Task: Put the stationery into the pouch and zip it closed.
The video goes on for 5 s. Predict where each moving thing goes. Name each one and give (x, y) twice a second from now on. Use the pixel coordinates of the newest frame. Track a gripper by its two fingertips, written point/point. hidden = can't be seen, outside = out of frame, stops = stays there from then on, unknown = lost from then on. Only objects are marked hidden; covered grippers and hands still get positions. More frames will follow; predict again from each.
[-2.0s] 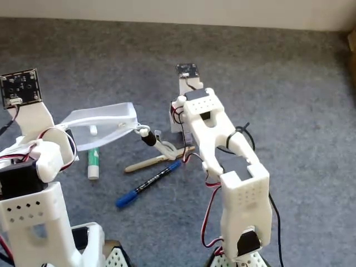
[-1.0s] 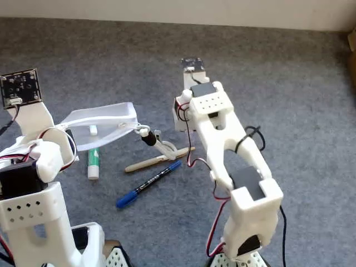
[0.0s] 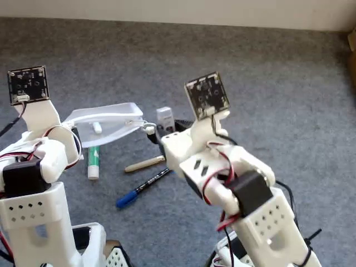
translucent white zipper pouch: (102, 125) (106, 126) stops
lilac eraser box: (166, 121) (126, 118) (122, 108) (115, 116) (113, 121) (110, 120) (103, 123) (101, 124) stops
left gripper: (70, 128)/(74, 129) (76, 128)/(80, 129) (76, 128)/(80, 129) (76, 128)/(80, 129) (78, 129)/(82, 130) (77, 129)/(81, 130) (77, 129)/(81, 130) stops
right gripper: (159, 126)/(174, 121) (118, 123)/(134, 116) (112, 111)/(131, 103) (106, 118)/(122, 108) (104, 124)/(124, 105) (111, 129)/(135, 104) (117, 137)/(126, 128) (140, 170)/(144, 166) (144, 181)/(155, 168) (145, 185)/(158, 169) (147, 188)/(160, 173)

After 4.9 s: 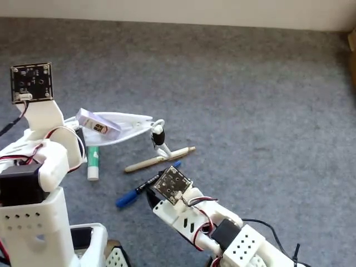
translucent white zipper pouch: (106, 129) (106, 129) (106, 129) (106, 129) (106, 129) (105, 128) (105, 127) (97, 126) (88, 125) (78, 124) (76, 124)
lilac eraser box: (98, 124) (98, 124) (98, 124) (98, 124) (98, 124) (97, 126) (94, 130) (86, 132) (77, 132) (68, 132) (66, 132)
left gripper: (75, 129)/(78, 130) (75, 129)/(78, 130) (75, 129)/(78, 130) (75, 129)/(78, 130) (75, 129)/(78, 130) (75, 128)/(78, 129) (75, 128)/(78, 129) (66, 128)/(70, 129) (56, 129)/(60, 130) (45, 129)/(49, 130) (43, 130)/(47, 130)
right gripper: (146, 187)/(159, 172) (150, 192)/(163, 177) (155, 175)/(167, 163) (147, 153)/(155, 146) (120, 145)/(123, 142) (109, 136)/(112, 134) (122, 124)/(126, 121) (136, 132)/(143, 129) (150, 145)/(161, 141) (164, 158)/(179, 153) (162, 166)/(179, 166)

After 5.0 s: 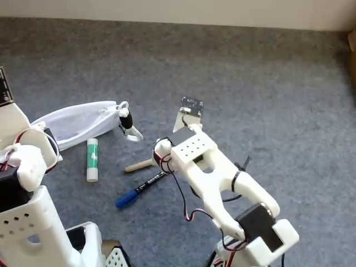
translucent white zipper pouch: (76, 124) (76, 124) (76, 124) (76, 124) (78, 124) (81, 124) (84, 124) (88, 123) (92, 123) stops
lilac eraser box: (66, 132) (66, 132) (66, 132) (66, 132) (67, 133) (70, 133) (73, 133) (77, 134) (81, 134) stops
blue marker pen: (149, 184) (147, 183) (155, 190) (158, 190) (157, 186) (158, 183) (159, 179) (152, 168) (131, 136) (115, 114) (106, 122)
left gripper: (43, 130)/(47, 130) (43, 130)/(47, 130) (43, 130)/(47, 130) (43, 130)/(47, 130) (45, 129)/(49, 130) (49, 129)/(53, 129) (52, 128)/(56, 129) (56, 128)/(60, 128) (61, 127)/(65, 128) stops
right gripper: (162, 166)/(179, 166) (163, 169)/(179, 172) (167, 169)/(176, 172) (166, 163)/(173, 166) (163, 156)/(171, 157) (161, 150)/(169, 150) (158, 145)/(167, 143) (146, 135)/(156, 132) (123, 112)/(137, 106) (111, 97)/(128, 88) (101, 110)/(115, 98)

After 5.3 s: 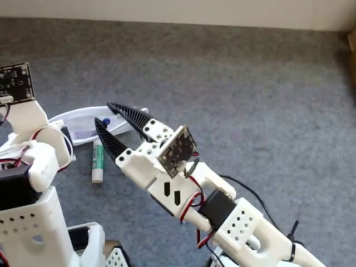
translucent white zipper pouch: (92, 125) (92, 124) (89, 124) (86, 124) (82, 125) stops
lilac eraser box: (81, 135) (81, 134) (78, 134) (75, 134) (71, 135) stops
blue marker pen: (101, 127) (95, 132) (91, 132) (88, 130) (85, 128) stops
beige pen: (160, 159) (160, 159) (160, 159) (160, 159) (160, 159) (160, 159) (160, 158) (160, 157) (161, 149) (152, 152) (139, 143)
left gripper: (61, 127)/(65, 128) (61, 127)/(65, 128) (57, 128)/(61, 128) (53, 128)/(57, 129) (50, 129)/(53, 129) stops
right gripper: (95, 118)/(107, 103) (113, 122)/(131, 108) (133, 131)/(150, 122) (154, 140)/(170, 138) (174, 150)/(189, 155) (174, 146)/(186, 150) (174, 141)/(184, 145) (175, 137)/(181, 140) (174, 122)/(181, 122) (158, 121)/(167, 119) (140, 112)/(152, 107)

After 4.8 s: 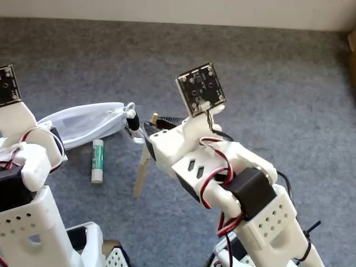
beige pen: (146, 156) (129, 123) (116, 95) (105, 102) (95, 118) (91, 125) (89, 129) stops
right gripper: (147, 122)/(157, 118) (133, 92)/(147, 87) (126, 65)/(139, 60) (109, 79)/(122, 73) (93, 100)/(103, 93) (90, 112)/(101, 99) (98, 125)/(114, 105) (132, 140)/(149, 121) (127, 147)/(143, 132) (126, 132)/(141, 119) (124, 128)/(139, 116)

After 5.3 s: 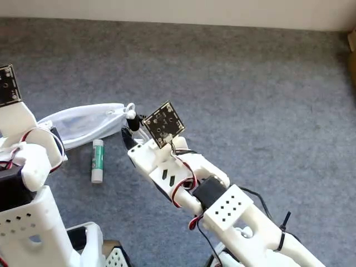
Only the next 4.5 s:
translucent white zipper pouch: (83, 125) (83, 125) (82, 125) (88, 125) (113, 128) (146, 137) (161, 148) (161, 145) (161, 141) (161, 141)
beige pen: (89, 130) (89, 130) (89, 130) (91, 129) (111, 134) (144, 143) (158, 141) (158, 140) stops
left gripper: (50, 129)/(53, 129) (50, 129)/(53, 129) (49, 128)/(53, 129) (66, 122)/(70, 123) (113, 116)/(116, 118) (150, 121)/(151, 123) (153, 130)/(156, 132) (127, 140)/(145, 152) (100, 145)/(135, 171) (103, 145)/(133, 170)
right gripper: (123, 128)/(139, 115) (123, 128)/(137, 117) (123, 129)/(134, 120) (126, 145)/(136, 138) (134, 176)/(144, 169) (140, 185)/(151, 177) (142, 183)/(152, 175) (145, 176)/(155, 168) (149, 168)/(157, 160) (149, 168)/(157, 160)

